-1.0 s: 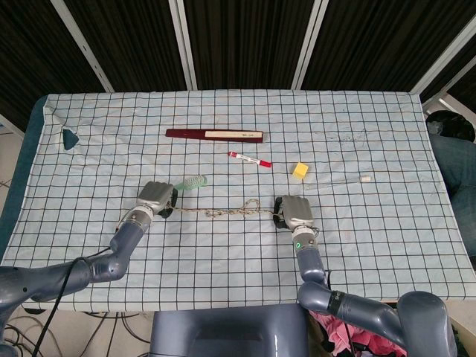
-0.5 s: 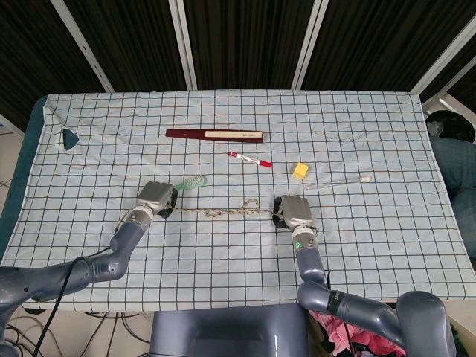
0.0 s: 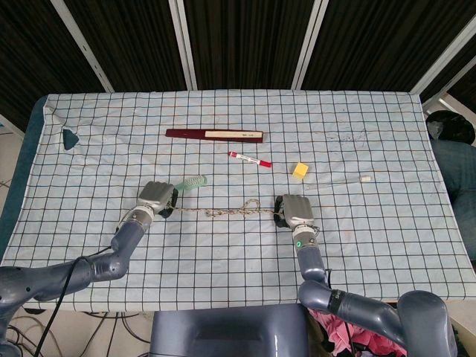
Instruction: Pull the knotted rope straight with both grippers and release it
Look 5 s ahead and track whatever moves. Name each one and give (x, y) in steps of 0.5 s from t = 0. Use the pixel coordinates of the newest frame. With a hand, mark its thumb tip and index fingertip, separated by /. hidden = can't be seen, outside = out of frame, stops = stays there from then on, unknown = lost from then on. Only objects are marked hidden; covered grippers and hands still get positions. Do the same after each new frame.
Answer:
beige twisted rope: (230, 210) (231, 208) (234, 199) (238, 195) (245, 191) (252, 190) (257, 193) (260, 195) (261, 196) (261, 204) (263, 206)
left robot hand: (171, 210)/(173, 205) (172, 207)/(174, 202) (169, 200)/(171, 196) (158, 194)/(160, 190) (146, 192)/(149, 188) (139, 191)/(141, 186) (135, 190)/(138, 186) (129, 191)/(130, 186) (127, 195)/(129, 191) (134, 202)/(135, 198) (135, 203)/(137, 197)
right robot hand: (277, 216)/(277, 211) (277, 213)/(277, 209) (286, 202)/(287, 198) (307, 196)/(307, 192) (333, 193)/(335, 188) (358, 189)/(359, 184) (372, 190)/(374, 185) (387, 191)/(388, 187) (393, 197)/(395, 193) (388, 205)/(390, 201) (382, 222)/(392, 184)

